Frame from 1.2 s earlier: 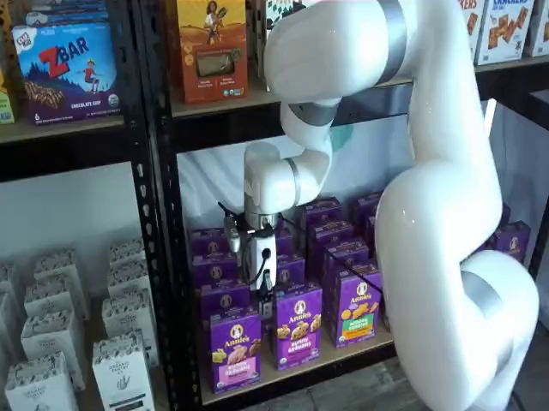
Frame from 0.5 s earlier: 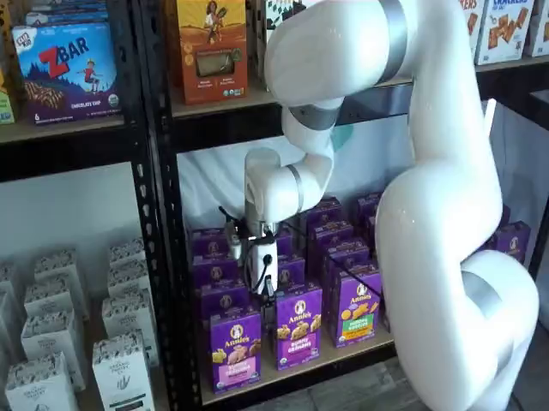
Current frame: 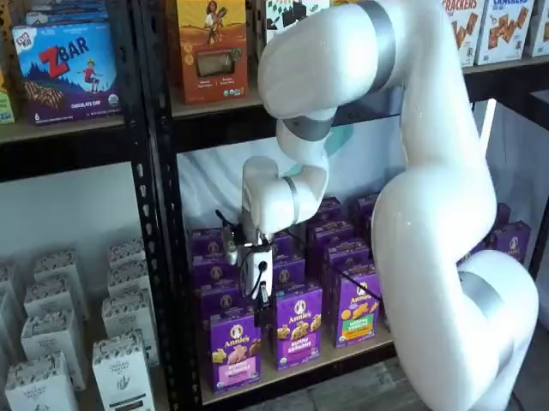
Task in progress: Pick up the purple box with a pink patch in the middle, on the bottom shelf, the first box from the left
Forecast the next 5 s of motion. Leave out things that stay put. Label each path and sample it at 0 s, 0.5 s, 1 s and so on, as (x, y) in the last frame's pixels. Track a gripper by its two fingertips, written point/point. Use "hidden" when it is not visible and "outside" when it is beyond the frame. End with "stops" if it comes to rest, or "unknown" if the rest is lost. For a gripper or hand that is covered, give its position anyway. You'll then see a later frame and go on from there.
robot gripper: (261, 326)/(256, 311) (256, 328)/(251, 313) (254, 329)/(249, 313) (252, 330)/(247, 314) (252, 335)/(247, 320) (250, 340)/(245, 324) (250, 341)/(244, 326) (250, 342)/(245, 328) (249, 342)/(245, 331) stops

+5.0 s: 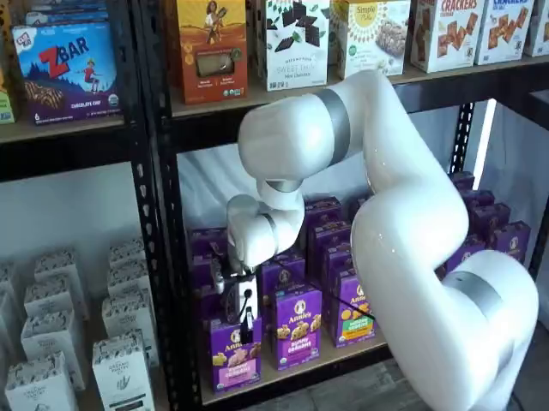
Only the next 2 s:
purple box with pink patch: (235, 353) (235, 353) (240, 351) (253, 350) (260, 349)
robot gripper: (247, 343)/(244, 335) (247, 342)/(244, 334) (251, 338)/(249, 330) (264, 335)/(262, 326) (272, 333)/(269, 325)

